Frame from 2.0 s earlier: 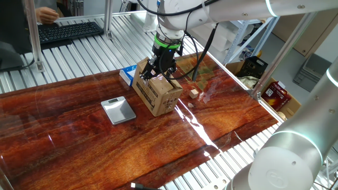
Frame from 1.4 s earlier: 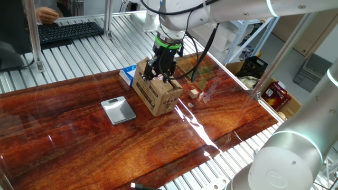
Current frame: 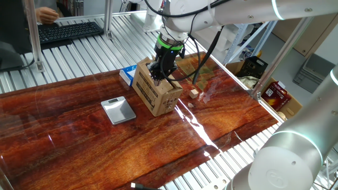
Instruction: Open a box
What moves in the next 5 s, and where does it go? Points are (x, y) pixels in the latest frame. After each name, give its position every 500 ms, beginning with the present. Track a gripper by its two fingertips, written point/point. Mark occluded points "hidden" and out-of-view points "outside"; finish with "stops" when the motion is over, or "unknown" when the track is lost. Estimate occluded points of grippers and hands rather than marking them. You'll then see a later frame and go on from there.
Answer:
gripper: (156, 85)/(156, 85) (156, 84)/(156, 84) (157, 82)/(157, 82) (159, 80)/(159, 80) (160, 79)/(160, 79) (161, 78)/(161, 78) (160, 80)/(160, 80) (159, 81)/(159, 81) (161, 81)/(161, 81) (163, 80)/(163, 80) (164, 78)/(164, 78)

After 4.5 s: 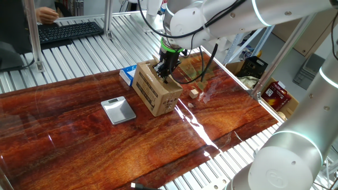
gripper: (163, 80)/(163, 80) (164, 78)/(164, 78) (166, 74)/(166, 74) (169, 71)/(169, 71) (172, 69)/(172, 69) (173, 70)/(173, 70) (174, 69)/(174, 69) (175, 69)/(175, 69) (174, 72)/(174, 72) (173, 74)/(173, 74) (172, 75)/(172, 75)

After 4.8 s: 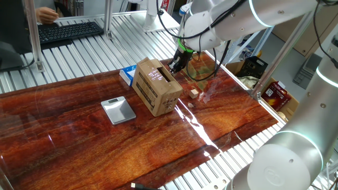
gripper: (172, 75)/(172, 75) (172, 75)/(172, 75) (173, 74)/(173, 74) (173, 72)/(173, 72) (175, 71)/(175, 71) (173, 71)/(173, 71) (169, 71)/(169, 71) (165, 74)/(165, 74) (161, 75)/(161, 75) (156, 74)/(156, 74) (154, 73)/(154, 73)

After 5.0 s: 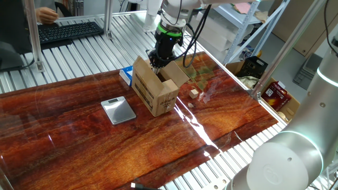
gripper: (154, 73)/(154, 73) (152, 73)/(152, 73) (148, 74)/(148, 74) (145, 76)/(145, 76) (143, 78)/(143, 78) (141, 81)/(141, 81) (140, 83)/(140, 83) (140, 83)/(140, 83) (141, 83)/(141, 83) (143, 79)/(143, 79) (147, 77)/(147, 77)

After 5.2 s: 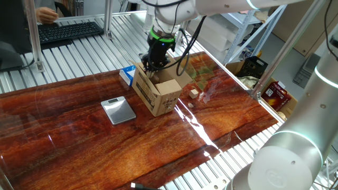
gripper: (150, 76)/(150, 76) (153, 77)/(153, 77) (154, 79)/(154, 79) (156, 80)/(156, 80) (157, 81)/(157, 81) (160, 83)/(160, 83) (162, 84)/(162, 84) (166, 84)/(166, 84) (167, 87)/(167, 87) stops

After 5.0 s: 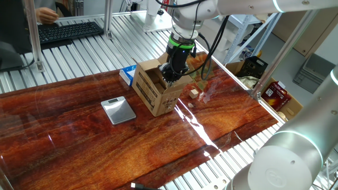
gripper: (168, 88)/(168, 88) (168, 88)/(168, 88) (168, 88)/(168, 88) (168, 88)/(168, 88) (168, 88)/(168, 88) (168, 88)/(168, 88) (168, 88)/(168, 88) (171, 91)/(171, 91) (171, 95)/(171, 95) (170, 98)/(170, 98) (169, 99)/(169, 99)

